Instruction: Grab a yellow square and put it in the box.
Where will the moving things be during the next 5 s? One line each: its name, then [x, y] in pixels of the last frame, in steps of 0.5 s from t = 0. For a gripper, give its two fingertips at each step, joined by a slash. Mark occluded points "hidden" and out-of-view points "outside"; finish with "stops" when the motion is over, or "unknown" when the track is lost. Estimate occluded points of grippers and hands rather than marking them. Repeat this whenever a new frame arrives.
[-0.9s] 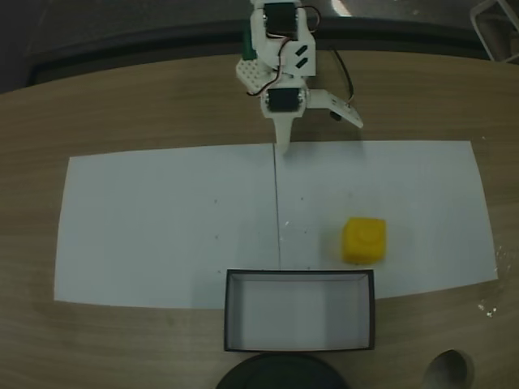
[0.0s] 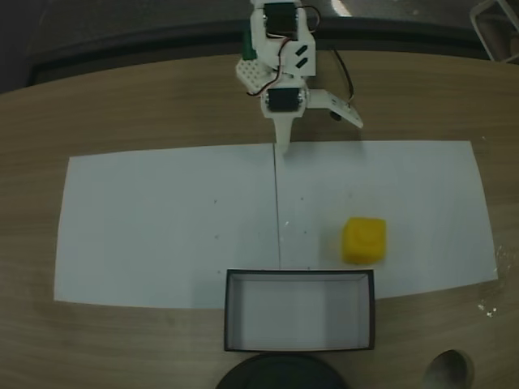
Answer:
yellow cube block: [363, 241] [363, 241] [363, 241] [363, 241] [363, 241] [363, 239] [350, 240] [319, 246] [306, 277] [301, 294] [285, 315]
white robot gripper: [283, 153]/[283, 149] [293, 158]/[286, 155] [336, 133]/[312, 132] [368, 206]/[343, 178] [380, 250]/[359, 210] [373, 254]/[359, 220] [354, 253]/[346, 226] [315, 258]/[313, 235] [300, 289]/[302, 261] [301, 299]/[302, 271] [313, 264]/[313, 242]

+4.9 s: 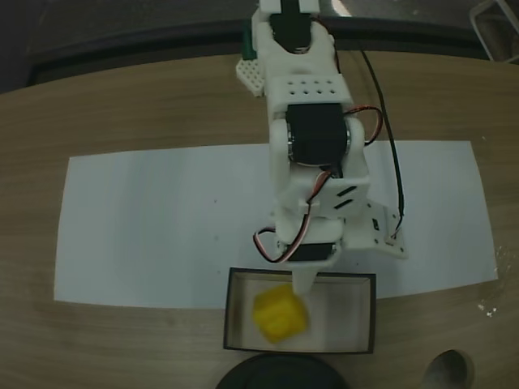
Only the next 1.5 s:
yellow cube block: [280, 313] [305, 322] stops
white robot gripper: [301, 294]/[302, 268] [362, 142]/[357, 139] [302, 107]/[300, 104] [293, 123]/[292, 120]

